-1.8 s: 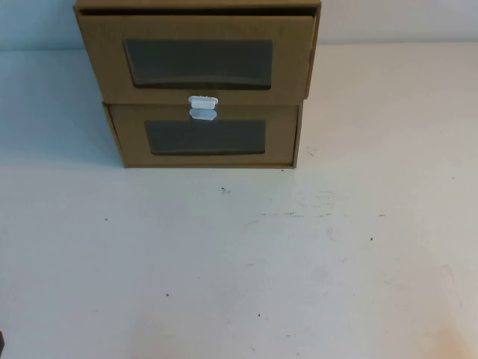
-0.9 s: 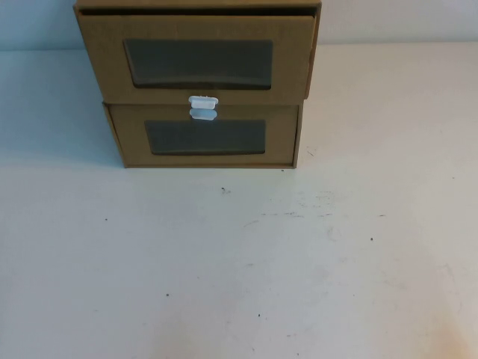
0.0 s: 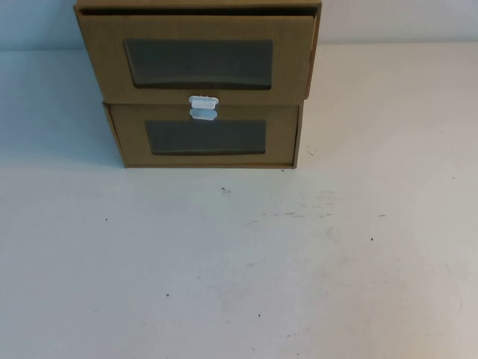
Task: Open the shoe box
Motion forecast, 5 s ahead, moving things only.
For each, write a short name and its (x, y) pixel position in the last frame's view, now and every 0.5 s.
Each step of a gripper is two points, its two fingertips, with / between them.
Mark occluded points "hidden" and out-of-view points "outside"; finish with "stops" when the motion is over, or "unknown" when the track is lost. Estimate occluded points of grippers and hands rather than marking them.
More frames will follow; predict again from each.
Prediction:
brown cardboard shoe box drawer with window: (201, 54) (201, 54) (201, 54) (201, 54) (201, 54) (202, 56) (203, 65) stops
left gripper: outside outside outside outside outside (173, 2)/(172, 0) (180, 9)/(180, 2) (181, 10)/(181, 2) (182, 11)/(182, 3) (183, 13)/(183, 4) (184, 14)/(184, 5)
right gripper: outside outside outside (436, 49)/(445, 121) (318, 53)/(324, 111) (228, 136)/(232, 176) (216, 121)/(218, 149) (209, 108)/(211, 130) (200, 106)/(203, 121) stops

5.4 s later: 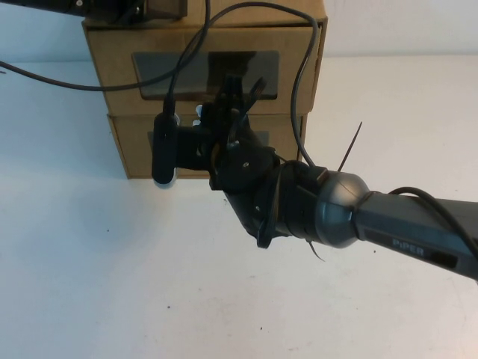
brown cardboard shoe box drawer with window: (207, 64) (201, 81) (195, 97) (193, 105) (192, 107) stops
left gripper: (185, 16)/(185, 6) (185, 10)/(184, 3) (184, 5)/(183, 1) (184, 3)/(182, 0) (184, 3)/(182, 0) (184, 3)/(182, 0) (179, 2)/(178, 0) outside outside outside outside
right gripper: (205, 107)/(205, 117) (202, 136)/(203, 147) (200, 166)/(200, 177) (196, 175)/(197, 195) (191, 170)/(193, 205) (186, 166)/(189, 215) (200, 199)/(197, 258) (273, 156)/(252, 218) outside outside outside

